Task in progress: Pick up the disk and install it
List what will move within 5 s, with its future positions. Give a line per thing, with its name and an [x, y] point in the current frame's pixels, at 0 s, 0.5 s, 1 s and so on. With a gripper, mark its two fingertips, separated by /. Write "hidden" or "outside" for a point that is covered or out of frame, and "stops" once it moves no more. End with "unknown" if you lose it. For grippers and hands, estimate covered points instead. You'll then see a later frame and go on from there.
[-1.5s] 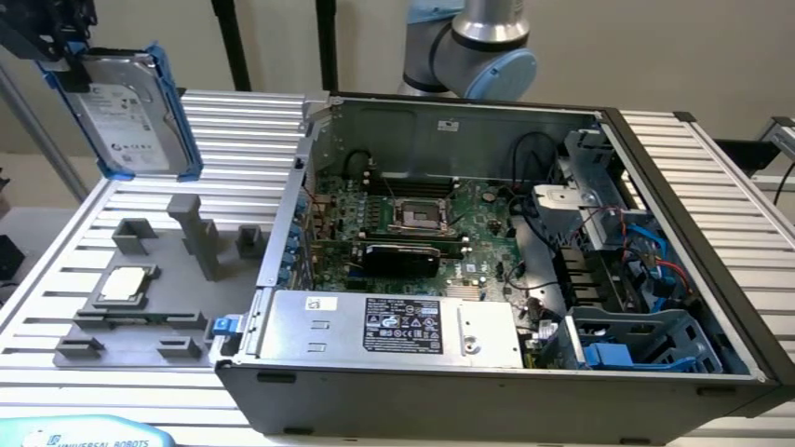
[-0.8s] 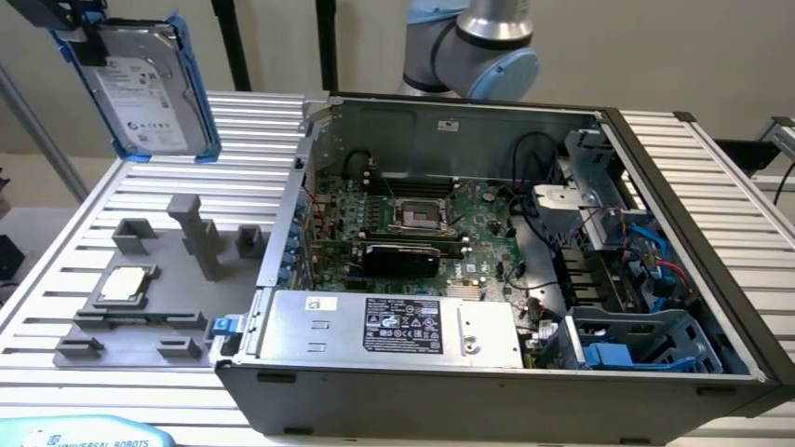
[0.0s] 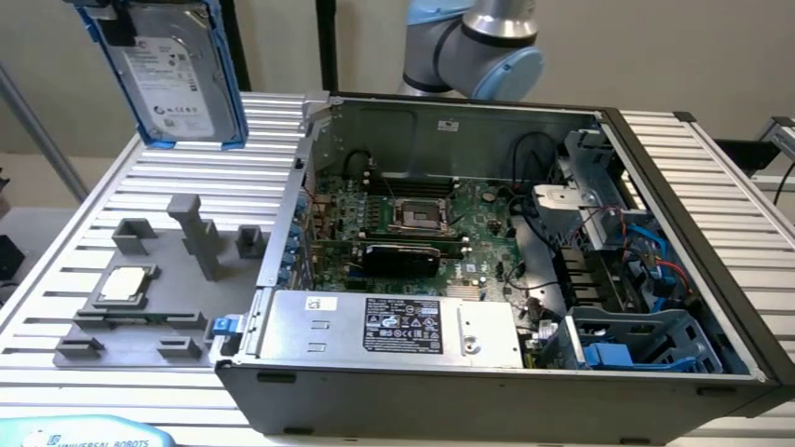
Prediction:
hard disk in blue caddy: [169, 71] [189, 68] [208, 66] [228, 63] [248, 61] [271, 62] [296, 66] [321, 71] [348, 78] [376, 85] [403, 91]
gripper: [133, 32]/[124, 44] [152, 24]/[143, 36] [171, 21]/[162, 32] [191, 19]/[183, 31] [212, 19]/[205, 32] [235, 20]/[229, 33] [260, 23]/[255, 36] [286, 27]/[282, 41] [312, 33]/[309, 48] [337, 40]/[336, 55] [364, 47]/[364, 62]

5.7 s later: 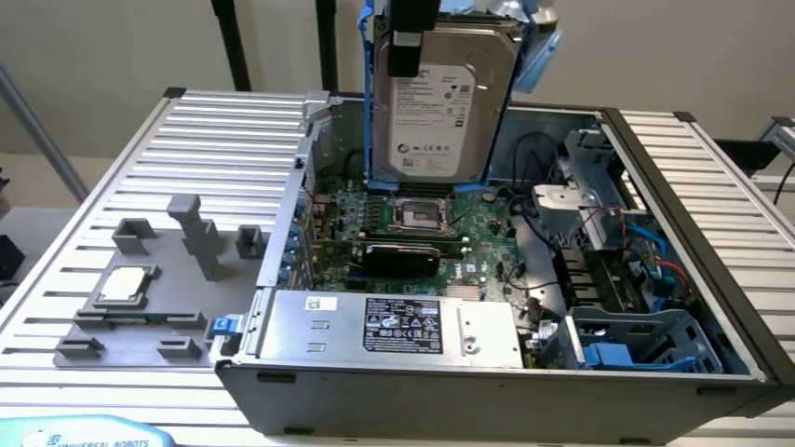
hard disk in blue caddy: [442, 101] [472, 108] [501, 117] [528, 125] [552, 136] [577, 147] [601, 160] [626, 176] [650, 193] [676, 210] [703, 222]
gripper: [402, 57]/[404, 73] [430, 64]/[433, 82] [457, 72]/[462, 91] [483, 81]/[489, 100] [506, 91]/[514, 111] [529, 103]/[538, 125] [553, 117]/[564, 140] [578, 132]/[591, 157] [607, 149]/[622, 175] [639, 166]/[656, 194] [671, 177]/[690, 206]

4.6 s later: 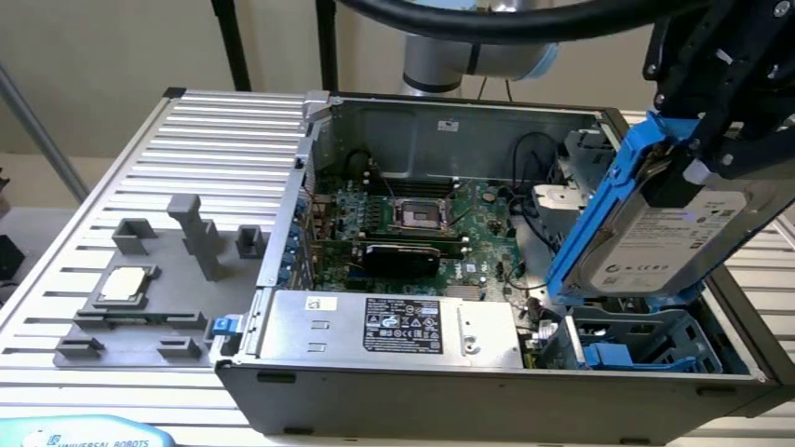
hard disk in blue caddy: [682, 214] [708, 224] [725, 232] [738, 238] [738, 238] [738, 238] [737, 239] [733, 244] [724, 250] [716, 256] [715, 258]
gripper: [645, 169]/[663, 197] [677, 179]/[696, 208] [703, 190]/[724, 219] [707, 196]/[728, 224] [707, 196]/[728, 224] [707, 196]/[728, 224] [707, 196]/[728, 224] [702, 203]/[722, 231] [693, 213]/[712, 241] [685, 221]/[703, 250] [682, 225]/[699, 253]

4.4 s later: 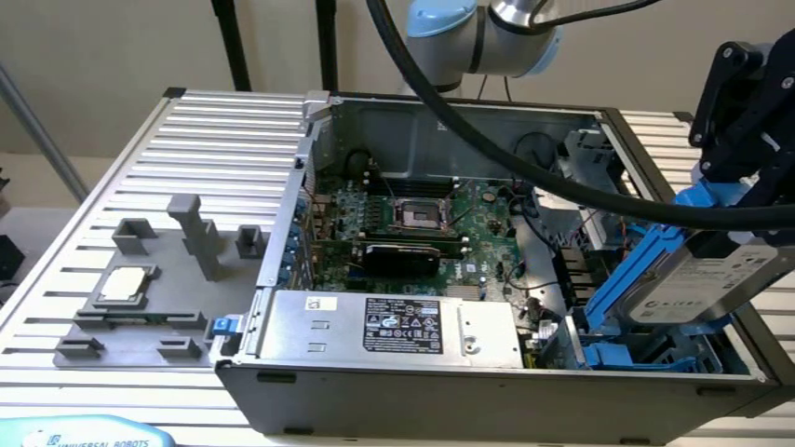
hard disk in blue caddy: [717, 256] [715, 258] [713, 260] [711, 262] [709, 264] [708, 265] [707, 266] [705, 266] [702, 266] [698, 265] [695, 265]
gripper: [686, 220]/[705, 248] [682, 225]/[699, 253] [682, 226]/[699, 254] [681, 228]/[699, 256] [679, 230]/[696, 257] [678, 231]/[695, 258] [678, 231]/[694, 259] [676, 231]/[693, 259] [674, 232]/[690, 259] stops

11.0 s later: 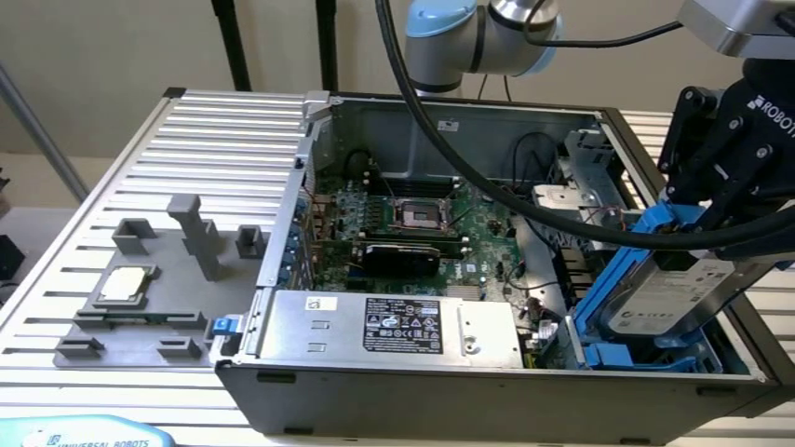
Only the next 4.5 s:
hard disk in blue caddy: [682, 267] [681, 267] [679, 268] [677, 272] [675, 276] [672, 281] [670, 286] [667, 291] [664, 296] [663, 300]
gripper: [656, 236]/[670, 261] [655, 237]/[669, 262] [653, 238]/[669, 263] [651, 241]/[667, 266] [649, 245]/[665, 270] [646, 250]/[662, 275] [643, 256]/[659, 281] [640, 261]/[656, 287] [637, 268]/[652, 293] [635, 274]/[650, 299]

